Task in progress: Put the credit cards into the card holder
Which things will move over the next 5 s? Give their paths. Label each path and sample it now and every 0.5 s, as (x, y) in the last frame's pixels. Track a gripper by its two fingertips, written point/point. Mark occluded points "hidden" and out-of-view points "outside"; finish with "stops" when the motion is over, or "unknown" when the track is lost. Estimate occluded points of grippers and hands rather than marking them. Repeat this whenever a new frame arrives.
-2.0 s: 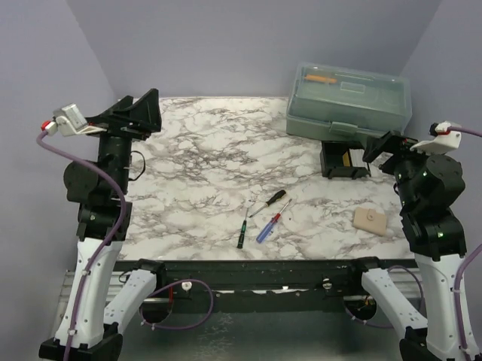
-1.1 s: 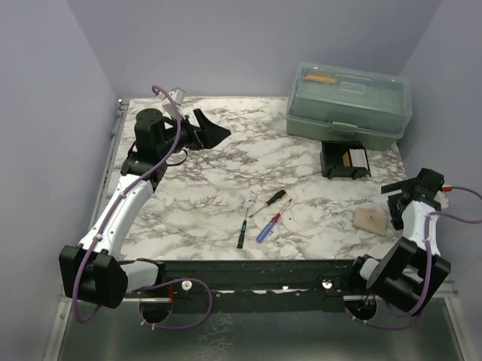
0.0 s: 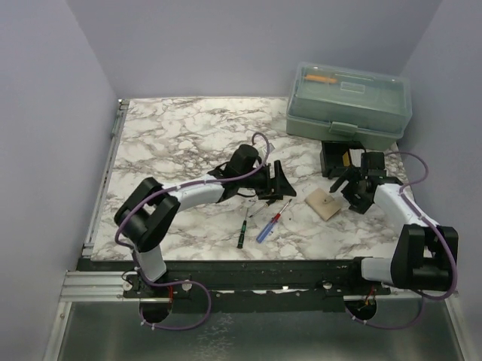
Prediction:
tan card holder with blue sleeves: (323, 204) (315, 205) (312, 203) (315, 201) (317, 202) (317, 203) (316, 204) (314, 202) hidden hidden (320, 199)
robot's left gripper: (283, 196)/(295, 192) (298, 207)/(307, 203) (300, 205)/(309, 200) (303, 204)/(309, 201) (308, 201)/(308, 201) (308, 203)/(308, 203) (305, 201)/(305, 201) (301, 200)/(304, 200) (301, 197)/(324, 205) (300, 200)/(320, 208) (300, 199)/(308, 202)
robot's right gripper: (331, 192)/(348, 206) (321, 205)/(327, 211) (319, 208)/(320, 210) (319, 207)/(321, 209) (317, 201)/(325, 209) (316, 200)/(329, 206) (319, 203)/(323, 204) (331, 204)/(331, 204) (333, 202)/(333, 202) (340, 207)/(340, 207) (342, 209)/(342, 209)

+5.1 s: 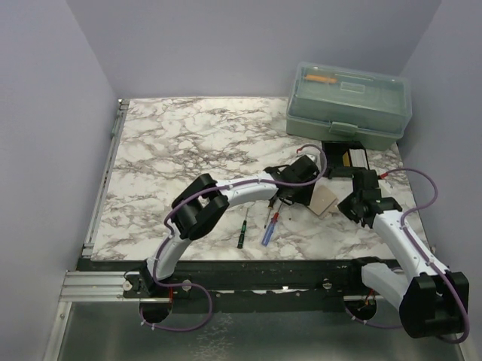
tan card holder with blue sleeves: (320, 199) (321, 197) (321, 196) (323, 198) (326, 200) (331, 202) (332, 203) (333, 206) stops
robot's left gripper: (297, 199)/(309, 202) (306, 197)/(326, 202) (307, 199)/(325, 203) (307, 198)/(323, 201) (303, 195)/(320, 196) (302, 200)/(316, 201) (303, 199)/(315, 200) (302, 198)/(315, 198) (308, 198)/(318, 197) (310, 201)/(315, 200) (309, 201)/(312, 201)
robot's right gripper: (342, 209)/(342, 209) (336, 189)/(336, 189) (334, 186)/(334, 186) (335, 185)/(335, 185) (352, 204)/(352, 204) (367, 191)/(373, 200) (328, 185)/(332, 188) (339, 206)/(340, 208) (339, 209)/(339, 209) (332, 198)/(341, 208) (320, 196)/(336, 205)

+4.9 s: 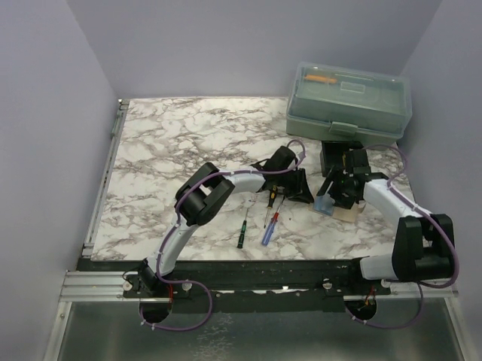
tan card holder with blue sleeves: (335, 206) (335, 207) (335, 206) (332, 204) (322, 201) (320, 192) (316, 186) (314, 187) (320, 190) (317, 197) (315, 200)
robot's left gripper: (309, 201)/(313, 200) (308, 202)/(312, 201) (307, 202)/(311, 201) (305, 201)/(311, 200) (297, 198)/(308, 195) (288, 193)/(301, 189) (292, 184)/(295, 180) (297, 177)/(297, 177) (307, 184)/(307, 184) (301, 192)/(301, 192) (301, 192)/(301, 192)
robot's right gripper: (320, 194)/(335, 203) (320, 199)/(337, 207) (317, 198)/(336, 207) (319, 199)/(330, 204) (319, 201)/(321, 202) (322, 193)/(322, 194) (316, 186)/(316, 186) (317, 180)/(320, 183) (318, 186)/(333, 195) (307, 177)/(324, 186) (302, 182)/(315, 189)

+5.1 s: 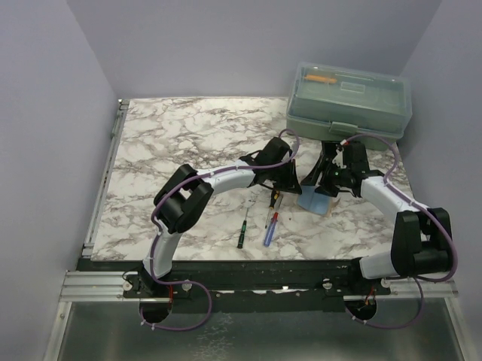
robot's right gripper: (302, 182)/(314, 190) (304, 187)/(311, 191) (307, 188)/(312, 190) (311, 188)/(316, 191) (309, 189)/(320, 195) (308, 191)/(323, 198) (306, 192)/(315, 197) (305, 192)/(312, 196) (305, 191)/(308, 193) (305, 190)/(306, 191) (301, 193)/(305, 196)

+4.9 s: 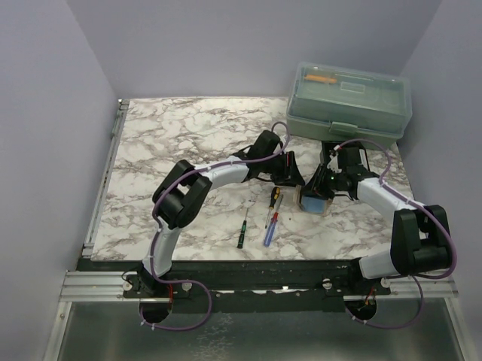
robot's left gripper: (297, 184)/(304, 183) (297, 186)/(301, 184) (298, 183)/(298, 183) (298, 185)/(298, 185) (298, 185)/(298, 185) (296, 185)/(297, 185) (296, 185)/(297, 185) (288, 186)/(298, 185) (299, 181)/(304, 181) (297, 196)/(297, 196) (296, 194)/(301, 194)
robot's right gripper: (301, 191)/(305, 194) (299, 197)/(303, 199) (299, 195)/(308, 200) (298, 195)/(313, 201) (301, 198)/(311, 203) (321, 199)/(337, 207) (317, 181)/(331, 188) (310, 198)/(316, 202) (311, 199)/(316, 203) (308, 200)/(310, 201) (333, 152)/(347, 159)

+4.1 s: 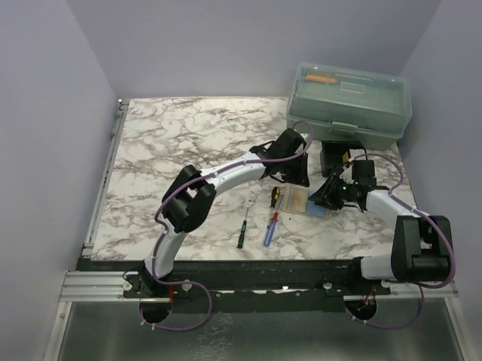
robot's left gripper: (305, 184)/(307, 184) (295, 196)/(295, 196) (298, 191)/(307, 191) (292, 195)/(304, 195) (289, 189)/(301, 189) stops
robot's right gripper: (310, 198)/(314, 202) (309, 200)/(311, 202) (341, 139)/(359, 148) (353, 147)/(377, 149) (348, 147)/(371, 147) (347, 151)/(369, 152) (342, 153)/(363, 151) (349, 138)/(370, 140) (349, 132)/(370, 132) (352, 136)/(375, 138) (347, 154)/(369, 154)

